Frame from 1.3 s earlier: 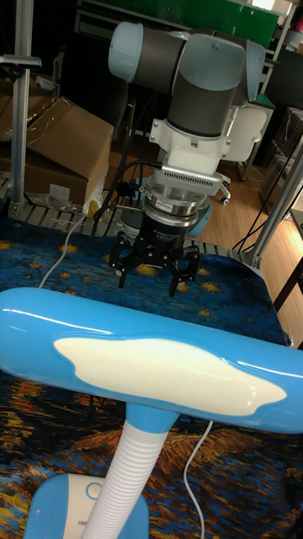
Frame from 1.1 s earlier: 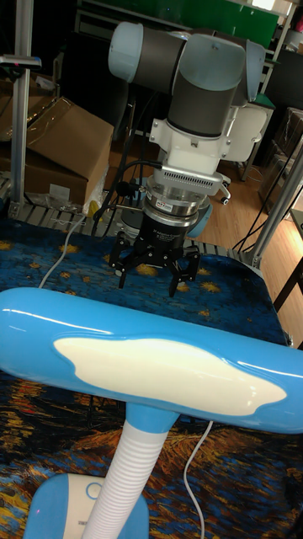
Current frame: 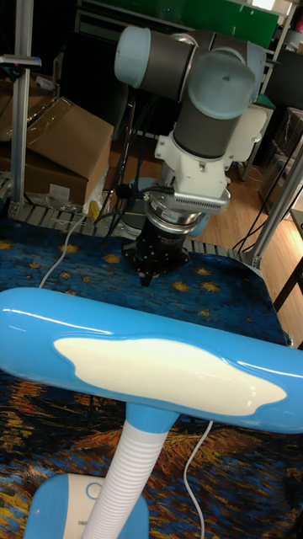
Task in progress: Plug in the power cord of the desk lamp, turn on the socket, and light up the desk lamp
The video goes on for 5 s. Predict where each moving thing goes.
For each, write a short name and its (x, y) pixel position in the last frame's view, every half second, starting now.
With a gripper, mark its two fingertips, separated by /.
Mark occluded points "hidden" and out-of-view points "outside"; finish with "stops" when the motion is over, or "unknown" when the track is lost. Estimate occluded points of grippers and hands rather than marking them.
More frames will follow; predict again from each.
black two-finger gripper: (143, 286)/(147, 286) (141, 296)/(146, 296) (140, 306)/(144, 306) (139, 314)/(143, 315) (140, 317)/(144, 318) (143, 315)/(147, 316) (145, 316)/(149, 316) (141, 334)/(145, 334) (138, 347)/(142, 348) (137, 361)/(140, 362) (135, 376)/(139, 376)

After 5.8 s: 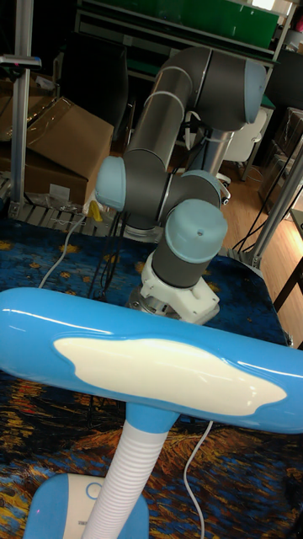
black two-finger gripper: (132, 377)/(136, 378) (129, 375)/(133, 376) (125, 372)/(134, 372) (119, 368)/(137, 367) (106, 359)/(137, 357) (102, 362)/(133, 358) (105, 371)/(134, 365) (108, 377)/(137, 371) (112, 382)/(140, 375) (115, 385)/(144, 378) (116, 386)/(144, 379)

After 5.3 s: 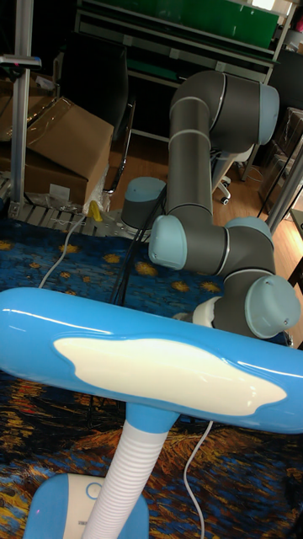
black two-finger gripper: (116, 386)/(145, 380) (116, 386)/(145, 379) (118, 386)/(146, 379) (119, 386)/(148, 378) (125, 388)/(152, 380) (131, 390)/(157, 382) (136, 393)/(161, 384) (141, 393)/(156, 388) (144, 392)/(153, 389) (146, 391)/(151, 389) (144, 388)/(149, 386)

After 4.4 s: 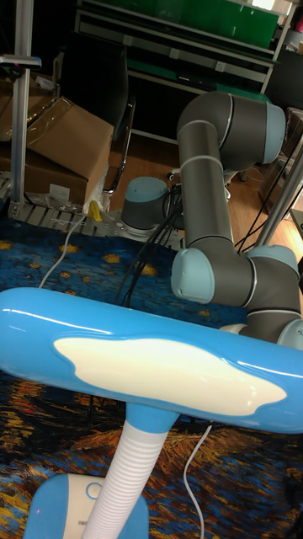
white power cord with plug: (190, 459) (191, 459) (191, 459) (191, 457) (192, 455) (194, 450) (196, 447) (199, 449) (201, 450) (199, 447) (197, 445)
black two-finger gripper: (146, 392)/(151, 390) (145, 389)/(149, 387) (143, 386)/(147, 384) (141, 382)/(146, 380) (140, 377)/(145, 375) (139, 362)/(144, 362) (139, 355)/(144, 355) (142, 358)/(148, 359) (146, 362)/(151, 364) (124, 354)/(129, 356) (106, 349)/(112, 350)

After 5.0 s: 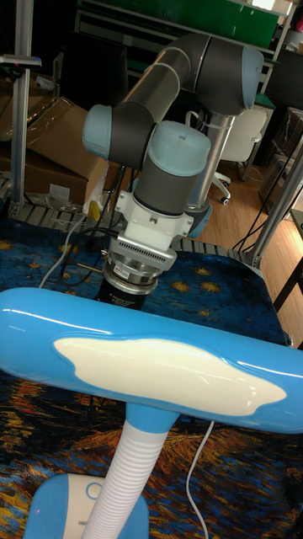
white power cord with plug: (197, 445) (196, 443) (195, 443) (195, 441) (194, 440) (194, 439) (193, 437) (193, 435) (192, 435) (190, 437) (189, 438)
black two-finger gripper: (106, 349)/(112, 350) (100, 347)/(106, 348) (97, 345)/(103, 347) (94, 342)/(100, 344) (90, 338)/(96, 340) (86, 334)/(92, 336) (85, 330)/(91, 332) (84, 325)/(90, 328) (80, 326)/(86, 329) (75, 329)/(80, 331) (70, 331)/(76, 334)

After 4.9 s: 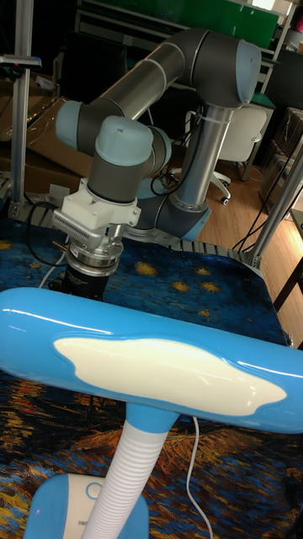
white power cord with plug: (189, 438) (189, 438) (189, 438) (190, 437) (190, 435) (190, 434) (190, 434) (189, 434) (187, 436) (185, 438) (183, 440)
black two-finger gripper: (71, 331)/(76, 333) (70, 331)/(75, 334) (69, 331)/(74, 334) (74, 328)/(79, 330) (81, 325)/(86, 326) (87, 321)/(92, 321) (94, 323)/(98, 321) (100, 325)/(101, 322) (98, 329)/(98, 326) (96, 333)/(96, 330) (94, 336)/(93, 333)

